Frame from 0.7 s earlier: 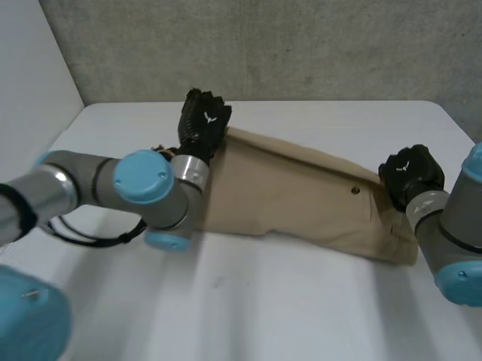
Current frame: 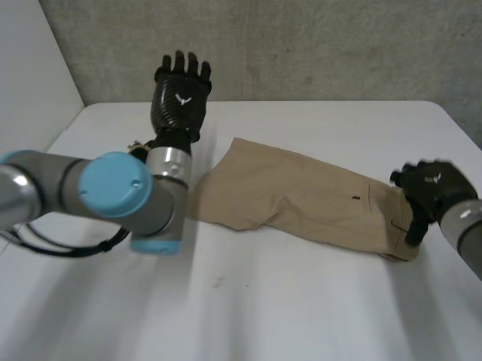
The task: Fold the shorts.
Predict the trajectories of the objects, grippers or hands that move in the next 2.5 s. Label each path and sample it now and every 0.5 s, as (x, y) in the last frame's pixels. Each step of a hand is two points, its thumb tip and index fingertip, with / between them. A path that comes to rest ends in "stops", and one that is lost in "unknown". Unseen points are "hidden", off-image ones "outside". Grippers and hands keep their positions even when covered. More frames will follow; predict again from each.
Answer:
tan shorts: (300, 199) (319, 205) (307, 205) (298, 210) (296, 211) (294, 212)
left black robot hand: (197, 137)/(206, 63) (190, 196)/(205, 123) (179, 177)/(192, 99) (243, 149)/(259, 69) (256, 200)/(274, 134) (264, 231)/(283, 172)
right black robot hand: (410, 243)/(392, 178) (429, 239)/(417, 206) (292, 185)/(281, 173) (334, 185)/(314, 117) (333, 215)/(317, 157) (332, 232)/(319, 180)

